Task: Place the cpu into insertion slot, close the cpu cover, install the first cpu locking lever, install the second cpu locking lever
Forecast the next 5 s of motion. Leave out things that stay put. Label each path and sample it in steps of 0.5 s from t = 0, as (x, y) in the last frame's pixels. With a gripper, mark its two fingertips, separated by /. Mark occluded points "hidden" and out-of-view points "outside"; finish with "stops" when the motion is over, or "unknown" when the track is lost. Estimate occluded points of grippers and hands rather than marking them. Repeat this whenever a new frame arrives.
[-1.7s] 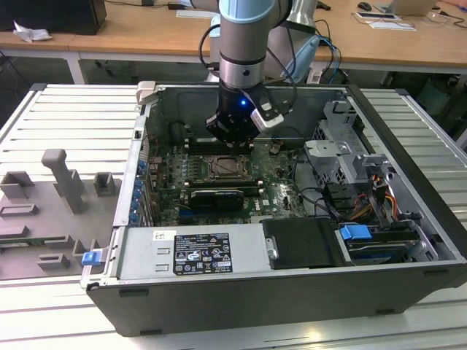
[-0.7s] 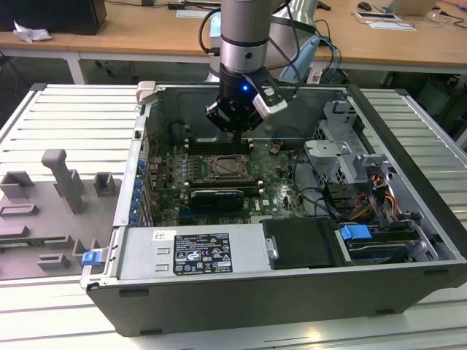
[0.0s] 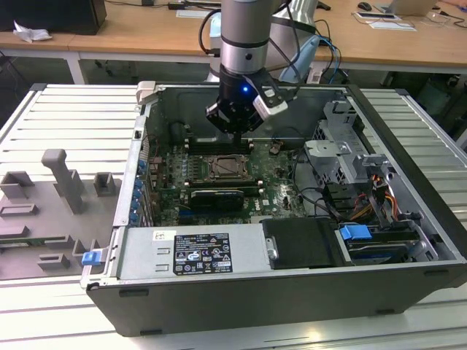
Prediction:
gripper: (236, 147)/(236, 147) (237, 145)/(236, 145) (237, 137)/(237, 137) (239, 148)/(239, 148) (237, 151)/(237, 151) (238, 158)/(237, 158) (238, 163)/(238, 163) (237, 167)/(237, 167) stops

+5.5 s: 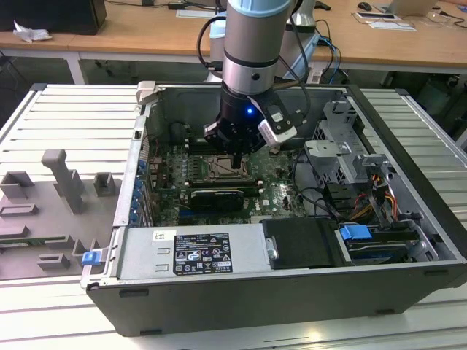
gripper: (236, 168)/(236, 168) (231, 170)/(231, 170) (226, 171)/(225, 171) (221, 174)/(221, 174) (221, 177)/(220, 177) (217, 177)/(217, 177) (216, 178)/(216, 178) (215, 180)/(215, 180) (215, 182)/(215, 182) stops

